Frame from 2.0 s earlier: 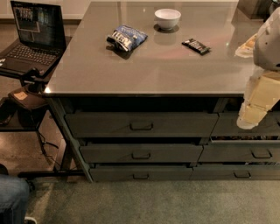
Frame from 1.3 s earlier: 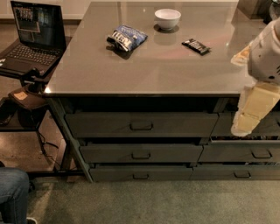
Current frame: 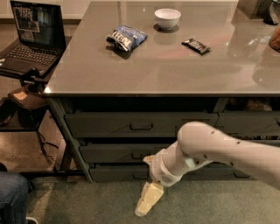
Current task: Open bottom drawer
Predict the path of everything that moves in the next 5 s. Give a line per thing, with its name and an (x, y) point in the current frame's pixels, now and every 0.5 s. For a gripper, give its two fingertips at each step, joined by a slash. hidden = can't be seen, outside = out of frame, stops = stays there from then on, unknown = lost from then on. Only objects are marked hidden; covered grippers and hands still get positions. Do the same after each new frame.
robot gripper with yellow fingers: (144, 160)/(139, 214) (144, 158)/(138, 211) (155, 160)/(143, 208) (167, 166)/(148, 209) (169, 174)/(149, 215) (172, 182)/(149, 222) (178, 202)/(155, 222) (174, 199)/(152, 222) (157, 203)/(144, 222) (158, 202)/(146, 222) (164, 200)/(149, 222)

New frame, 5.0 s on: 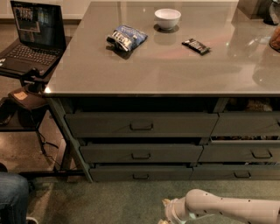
robot gripper with yellow fingers: (164, 200)/(149, 222) (164, 191)/(148, 222) (162, 178)/(147, 217) (163, 175)/(148, 214) (167, 164)/(152, 200) (169, 157)/(154, 193) (172, 159)/(156, 193) (182, 167)/(164, 200) (180, 168)/(162, 199) (180, 167)/(162, 198) (177, 165)/(159, 194)

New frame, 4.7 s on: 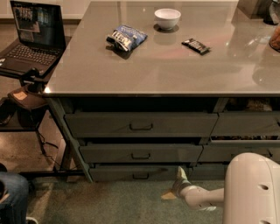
robot gripper with yellow fingers: (179, 167)/(162, 197) (175, 164)/(158, 193) (174, 163)/(157, 191) (172, 163)/(156, 189) (168, 163)/(153, 186) (167, 163)/(152, 183) (166, 163)/(153, 179) (164, 164)/(154, 176) (162, 164)/(154, 175) (162, 165)/(155, 175) (162, 167)/(157, 175)

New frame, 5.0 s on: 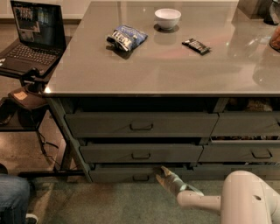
robot gripper with yellow fingers: (162, 167)/(157, 175) (169, 174)/(166, 180) (179, 193)/(175, 196) (179, 196)/(176, 198) (181, 194)/(173, 202) (184, 189)/(168, 206) (184, 179)/(161, 207) (184, 178)/(161, 206) (180, 175)/(159, 204) (173, 172)/(155, 202) (170, 169)/(153, 200)

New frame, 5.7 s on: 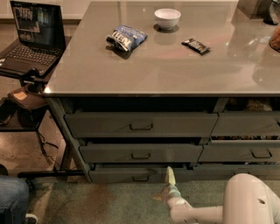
robot gripper with yellow fingers: (169, 167)/(153, 198) (167, 164)/(156, 193) (165, 163)/(161, 186) (165, 164)/(162, 187) (165, 164)/(161, 185) (163, 164)/(159, 182) (161, 165)/(159, 180) (161, 166)/(159, 180) (161, 168)/(159, 181) stops

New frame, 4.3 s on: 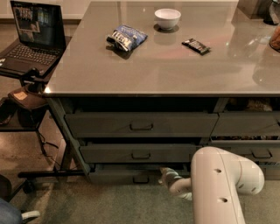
dark gray drawer with black handle: (141, 175) (141, 175) (141, 175) (141, 176) (141, 177) (141, 178) (141, 179) (141, 180) (141, 180) stops
robot gripper with yellow fingers: (161, 168)/(160, 182) (162, 169)/(160, 183) (162, 170)/(160, 184) (162, 172)/(160, 185) (163, 173)/(160, 187) (163, 175)/(160, 189) (163, 177)/(161, 191) (163, 178)/(161, 192) (163, 180)/(161, 194) (164, 182)/(161, 197) (164, 183)/(161, 198)

